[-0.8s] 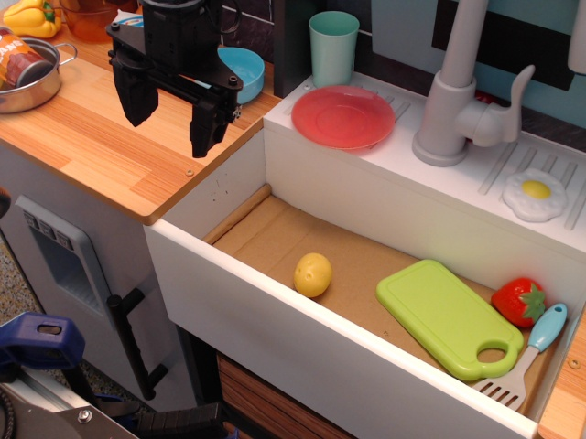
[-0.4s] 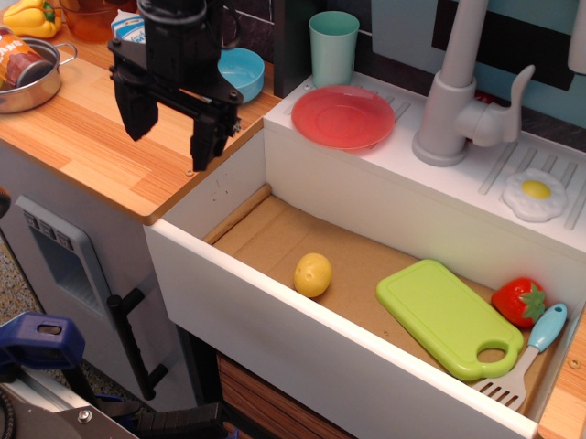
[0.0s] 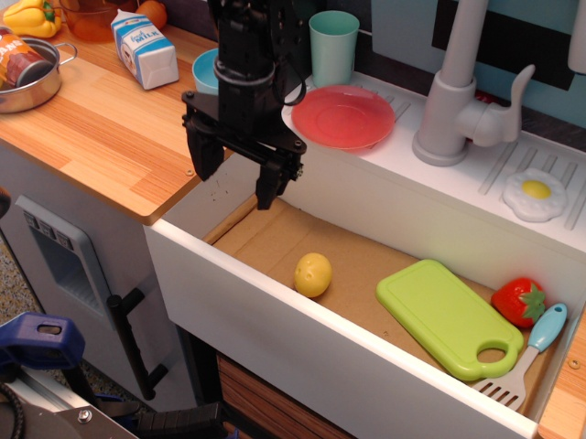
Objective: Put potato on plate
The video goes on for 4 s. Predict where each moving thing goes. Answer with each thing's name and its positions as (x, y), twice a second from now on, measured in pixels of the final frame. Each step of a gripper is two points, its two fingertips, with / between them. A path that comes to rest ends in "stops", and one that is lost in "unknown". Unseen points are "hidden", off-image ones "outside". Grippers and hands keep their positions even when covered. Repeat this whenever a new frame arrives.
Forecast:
yellow toy potato: (312, 274) (312, 274) (312, 274) (290, 266) (279, 225) (276, 178) (290, 138) (309, 100) (322, 91)
black robot gripper: (205, 179)/(263, 209) (235, 211)/(292, 238) (265, 243)/(321, 267) (263, 267)/(317, 281) (255, 231)/(306, 244) (251, 181)/(297, 197) (269, 140)/(308, 157) (293, 102)/(323, 120) (307, 71)/(339, 93)

